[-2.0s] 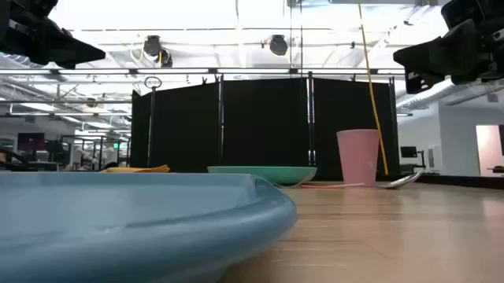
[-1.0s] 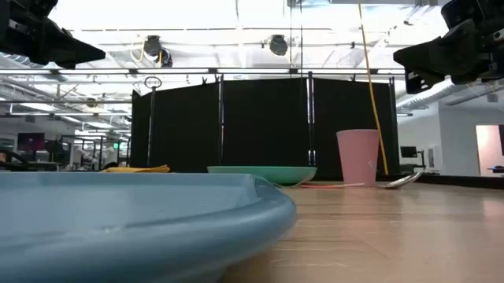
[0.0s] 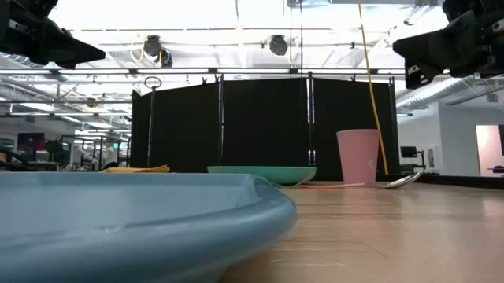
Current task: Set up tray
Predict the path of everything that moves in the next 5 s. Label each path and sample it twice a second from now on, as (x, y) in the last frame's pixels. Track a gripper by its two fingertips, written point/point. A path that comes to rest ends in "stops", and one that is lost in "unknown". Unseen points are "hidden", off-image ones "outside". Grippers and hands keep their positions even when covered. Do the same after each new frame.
left gripper: (105, 53)/(103, 57) (105, 53)/(103, 57) (105, 53)/(103, 57) (104, 50)/(103, 53) (104, 39)/(103, 43) (104, 4)/(102, 7) (102, 1)/(101, 2) (126, 9)/(125, 13) (133, 17)/(132, 22) (133, 23)/(133, 27) (134, 25)/(133, 30)
right gripper: (393, 44)/(394, 49) (402, 13)/(402, 17) (386, 24)/(386, 28) (380, 26)/(380, 30) (369, 36)/(369, 40) (360, 50)/(360, 53) (356, 52)/(356, 55) (333, 87)/(334, 85) (303, 101)/(303, 98) (278, 117)/(277, 114) (275, 138)/(274, 134)

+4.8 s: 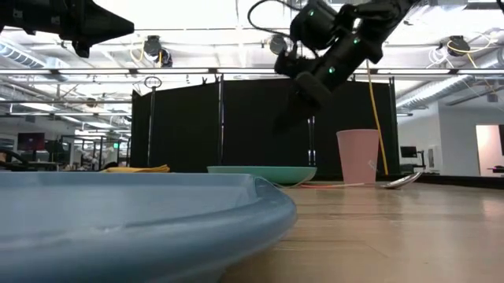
green plate: (262, 175) (262, 175) (262, 175) (262, 175) (262, 175) (276, 173) (274, 172) (264, 163) (240, 148) (204, 113) (156, 109)
right gripper: (276, 132)/(274, 128) (275, 146)/(275, 142) (274, 160)/(275, 155) (274, 171)/(277, 165) (275, 174)/(279, 168) (275, 172)/(278, 169) (270, 170)/(273, 167) (262, 163)/(265, 160) (247, 147)/(249, 144) (232, 104)/(233, 100) (209, 99)/(209, 94)

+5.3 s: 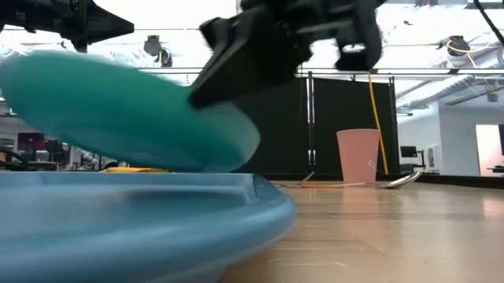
green plate: (126, 112) (108, 129) (89, 146) (74, 158) (68, 152) (62, 164) (57, 179) stops
right gripper: (194, 103)/(194, 97) (176, 122)/(175, 115) (159, 141)/(157, 133) (143, 155)/(140, 147) (136, 150)/(133, 141) (139, 150)/(124, 141) (145, 151)/(115, 141) (162, 121)/(138, 116) (209, 77)/(194, 75) (260, 76)/(250, 74) (311, 74)/(305, 72)

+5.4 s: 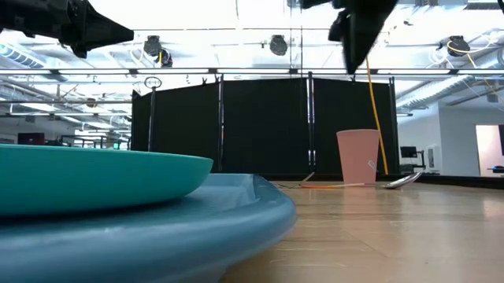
teal bowl: hidden hidden hidden hidden hidden hidden hidden hidden (482, 33) (375, 44) (293, 55)
left gripper: (134, 33)/(133, 38) (134, 24)/(133, 29) (134, 26)/(133, 31) (133, 19)/(133, 24) (133, 15)/(132, 21) (133, 16)/(132, 22) (133, 16)/(132, 22) (133, 20)/(132, 25) (133, 20)/(132, 26) (133, 20)/(132, 25) (133, 25)/(132, 30)
right gripper: (352, 73)/(349, 71) (439, 66)/(435, 63) (473, 52)/(466, 49) outside outside outside outside outside outside (417, 43)/(422, 49) (356, 62)/(362, 68)

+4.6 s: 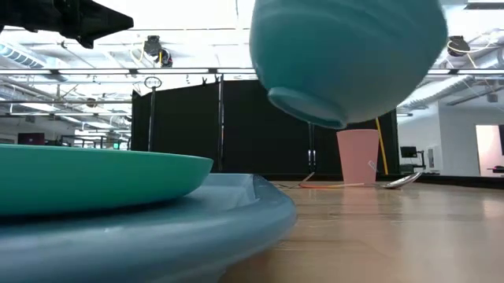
teal bowl: (348, 47) (279, 57) (222, 63) (172, 74) (134, 94) (118, 109) (112, 115) (107, 119) (104, 122) stops
left gripper: (133, 20)/(132, 25) (133, 27)/(132, 31) (132, 37)/(131, 41) (131, 43)/(130, 48) (131, 45)/(130, 50) (129, 47)/(129, 52) (125, 44)/(124, 49) (120, 40)/(118, 45) (110, 37)/(106, 42) (94, 38)/(79, 44) (77, 60)/(47, 62)
right gripper: (417, 43)/(422, 49) (340, 67)/(346, 72) (280, 80)/(286, 86) (231, 98)/(238, 104) (199, 124)/(206, 130) (185, 140)/(192, 146) (166, 105)/(171, 112) (145, 57)/(148, 66) (167, 17)/(169, 25) (230, 3)/(231, 9) (244, 8)/(245, 14)

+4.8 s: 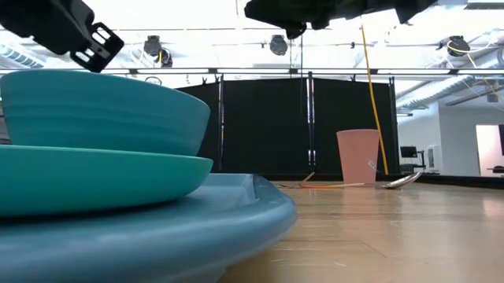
teal bowl: (104, 122) (104, 122) (97, 120) (88, 119) (82, 121) (82, 121) (80, 121) (70, 120) (58, 120) (52, 124) (52, 124)
left gripper: (87, 41)/(60, 50) (62, 89)/(28, 82) (43, 104)/(23, 100) (29, 108)/(20, 108) (41, 98)/(10, 92) (57, 95)/(31, 88) (53, 103)/(35, 97) (26, 119)/(15, 119) (20, 122)/(4, 121) (33, 122)/(2, 118) (38, 122)/(5, 118)
right gripper: (245, 8)/(246, 14) (244, 7)/(244, 13) (244, 7)/(245, 13) (244, 7)/(245, 13) (244, 7)/(245, 14) (244, 9)/(244, 15) (244, 14)/(245, 20) (246, 20)/(246, 26) stops

